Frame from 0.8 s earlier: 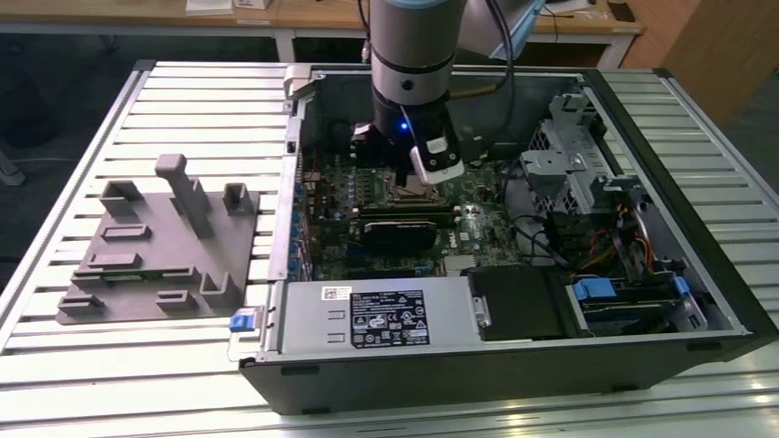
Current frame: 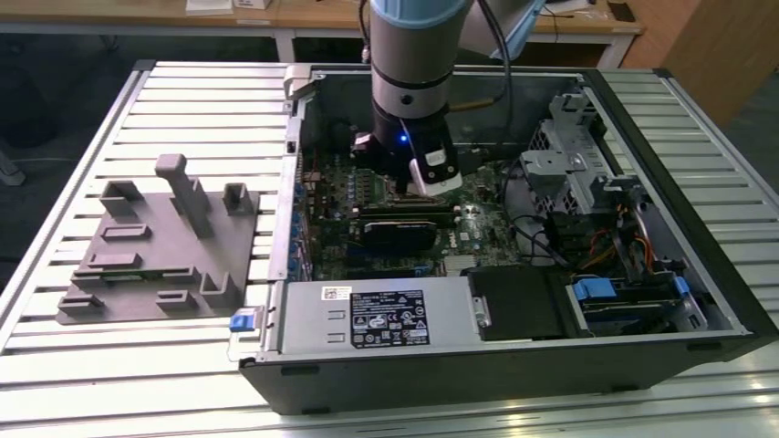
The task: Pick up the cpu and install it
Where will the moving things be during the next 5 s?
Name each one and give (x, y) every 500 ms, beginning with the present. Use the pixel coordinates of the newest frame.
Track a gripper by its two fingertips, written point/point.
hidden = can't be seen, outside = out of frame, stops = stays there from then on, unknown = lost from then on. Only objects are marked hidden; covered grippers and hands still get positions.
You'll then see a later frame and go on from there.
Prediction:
gripper: (404, 194)/(403, 194) (403, 198)/(403, 198) (401, 202)/(400, 202) (398, 205)/(398, 205) (397, 206)/(396, 206) (394, 208)/(394, 208) (391, 208)/(391, 208) stops

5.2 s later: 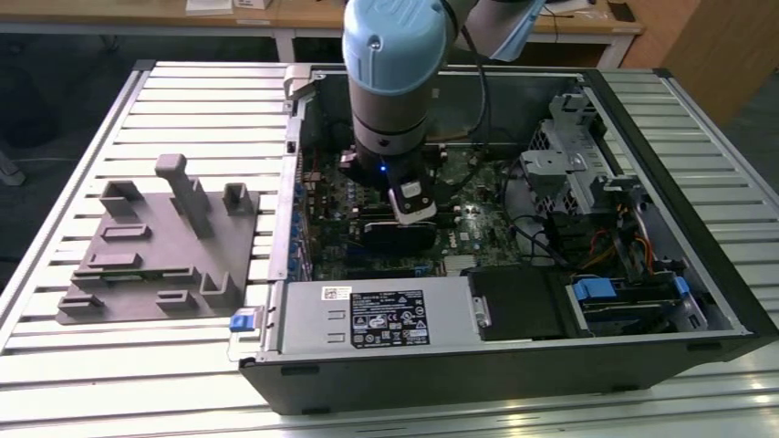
gripper: (389, 202)/(389, 202) (389, 196)/(389, 196) (389, 190)/(389, 190) (390, 185)/(389, 185) (390, 187)/(390, 187) (393, 194)/(392, 194) (399, 194)/(399, 194) (403, 192)/(403, 192) (404, 186)/(404, 186) (408, 183)/(408, 183) (415, 181)/(415, 181)

